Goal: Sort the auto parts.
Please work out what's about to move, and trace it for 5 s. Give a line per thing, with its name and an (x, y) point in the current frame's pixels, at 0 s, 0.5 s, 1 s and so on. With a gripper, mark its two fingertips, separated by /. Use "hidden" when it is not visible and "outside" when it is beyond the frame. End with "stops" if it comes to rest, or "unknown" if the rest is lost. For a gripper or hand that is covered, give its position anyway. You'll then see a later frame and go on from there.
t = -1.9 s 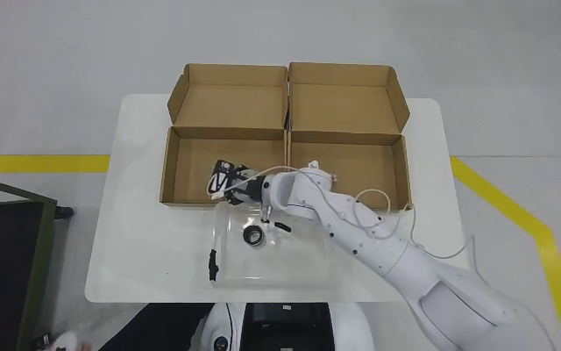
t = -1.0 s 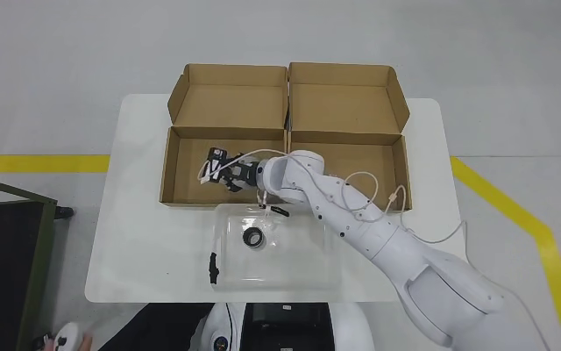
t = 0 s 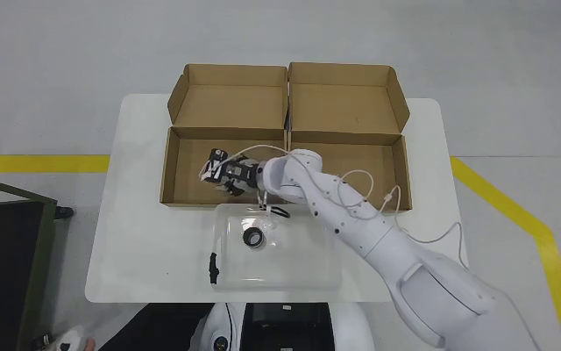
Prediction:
large dark metal sleeve: (253, 237) (253, 237) (253, 237) (253, 237) (253, 237) (252, 237) (252, 237) (249, 236) (246, 235) (250, 212) (266, 174)
robot's right gripper: (216, 191)/(225, 160) (210, 213)/(223, 154) (227, 250)/(233, 182) (243, 275)/(243, 209) (244, 284)/(241, 222) (248, 282)/(246, 223) (246, 262)/(247, 221) (245, 257)/(246, 223) (240, 251)/(241, 226) (237, 234)/(240, 205) (259, 187)/(268, 153)

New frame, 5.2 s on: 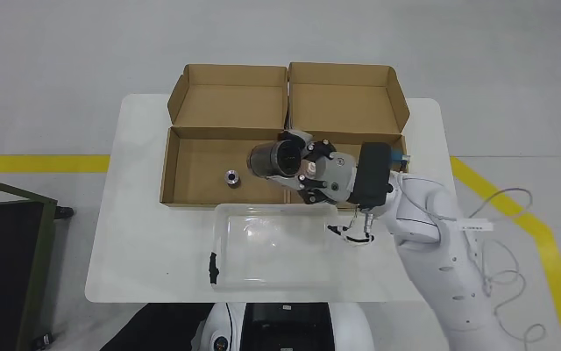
large dark metal sleeve: (274, 159) (317, 128) (336, 122) (280, 150) (243, 168) (241, 169) (248, 168) (255, 166) (255, 168) hidden hidden
robot's right gripper: (268, 176)/(278, 139) (318, 145)/(330, 101) (343, 141)/(355, 92) (265, 175)/(274, 130) (235, 182)/(241, 153) (228, 188)/(234, 164) (245, 177)/(253, 156) (248, 176)/(257, 155) (246, 179)/(254, 159) (245, 183)/(252, 163) (242, 195)/(255, 155)

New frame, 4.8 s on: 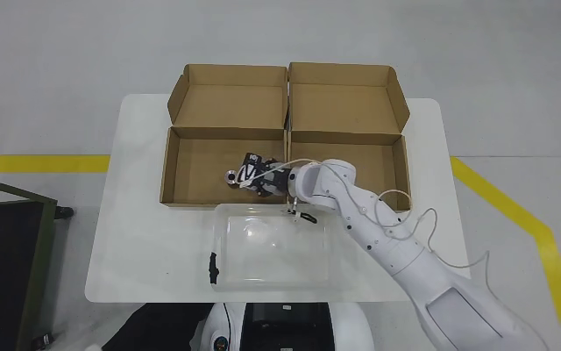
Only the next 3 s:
robot's right gripper: (244, 187)/(252, 164) (237, 196)/(254, 143) (229, 191)/(251, 127) (246, 207)/(276, 132) (296, 213)/(331, 146) (339, 216)/(376, 158) (355, 221)/(392, 166)

